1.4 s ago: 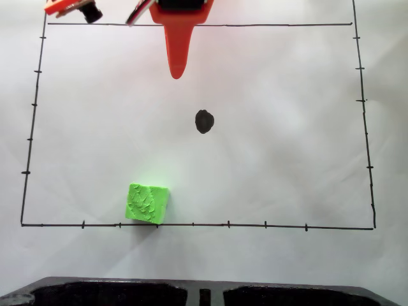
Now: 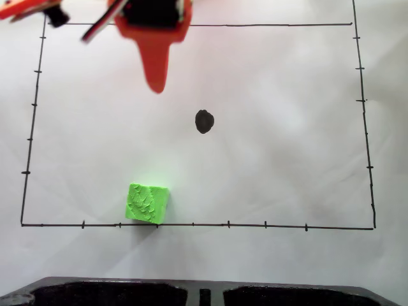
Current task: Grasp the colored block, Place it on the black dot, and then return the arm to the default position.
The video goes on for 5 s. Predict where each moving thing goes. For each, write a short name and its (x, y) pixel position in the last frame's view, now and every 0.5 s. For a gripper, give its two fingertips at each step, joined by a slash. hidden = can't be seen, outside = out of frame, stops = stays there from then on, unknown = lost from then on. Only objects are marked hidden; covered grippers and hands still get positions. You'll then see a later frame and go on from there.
green block: (147, 203) (147, 203) (147, 203) (147, 203) (147, 203) (147, 203) (146, 202) (172, 172) (199, 143) (201, 127) (200, 119)
gripper: (159, 93)/(159, 93) (148, 149)/(143, 167) (142, 160)/(131, 198) (144, 178)/(126, 218) (161, 192)/(144, 234) (162, 191)/(146, 231) (157, 193)/(148, 216) (165, 183)/(157, 205) (204, 137)/(201, 158) (208, 113)/(206, 133) (204, 110)/(200, 142)

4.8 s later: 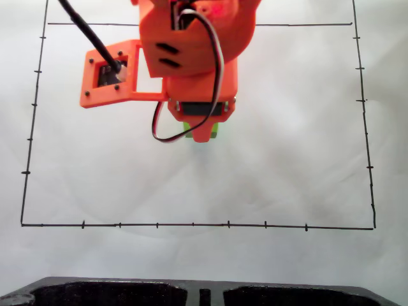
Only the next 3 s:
gripper: (205, 112)/(202, 134) (203, 101)/(198, 149) (205, 64)/(210, 120) (164, 37)/(165, 56) (155, 52)/(155, 52) (155, 83)/(155, 83) (158, 81)/(158, 81)

